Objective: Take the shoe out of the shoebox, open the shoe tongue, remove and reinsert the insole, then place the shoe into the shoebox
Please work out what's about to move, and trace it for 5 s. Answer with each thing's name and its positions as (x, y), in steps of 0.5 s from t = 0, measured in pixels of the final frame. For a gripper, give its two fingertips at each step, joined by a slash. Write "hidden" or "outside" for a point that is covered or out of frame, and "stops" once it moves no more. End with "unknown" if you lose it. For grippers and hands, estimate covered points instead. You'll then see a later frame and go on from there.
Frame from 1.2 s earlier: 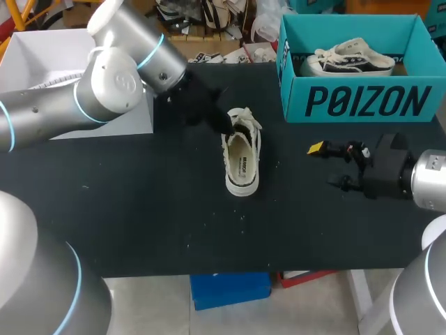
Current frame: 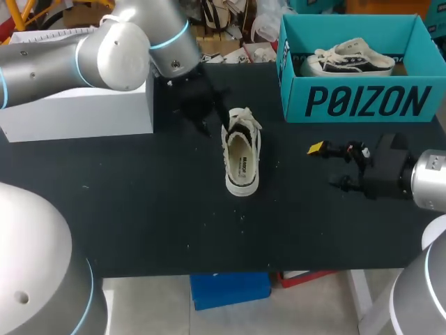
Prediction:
black and cream canvas sneaker: (242, 151) (242, 151) (242, 151) (242, 151) (242, 136) (224, 104) (152, 73) (111, 64) (81, 61) (51, 57) (45, 54)
robot's left gripper: (229, 126)/(215, 131) (231, 139)/(217, 143) (233, 144)/(220, 147) (233, 146)/(226, 148) (232, 136)/(231, 136) (218, 98)/(217, 99) (142, 72)/(141, 73) (58, 68)/(57, 69) (38, 73)/(37, 74) (41, 66)/(41, 68) (34, 65)/(34, 66)

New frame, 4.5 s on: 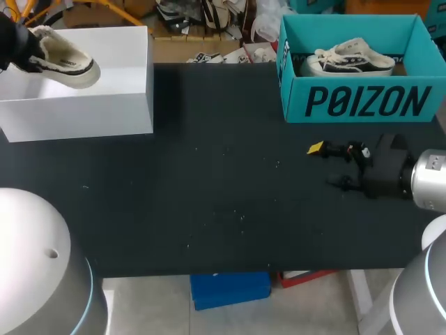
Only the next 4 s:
black and cream canvas sneaker: (51, 57) (45, 54) (47, 58) (57, 68) (64, 78) (66, 87) (68, 96) (68, 100) (68, 100)
robot's left gripper: (41, 66)/(41, 68) (34, 65)/(34, 66) (45, 65)/(44, 66) (57, 73)/(56, 74) (67, 86)/(66, 87) (69, 98)/(69, 99) (71, 91)/(69, 100) (67, 62)/(64, 76) (79, 56)/(70, 82)

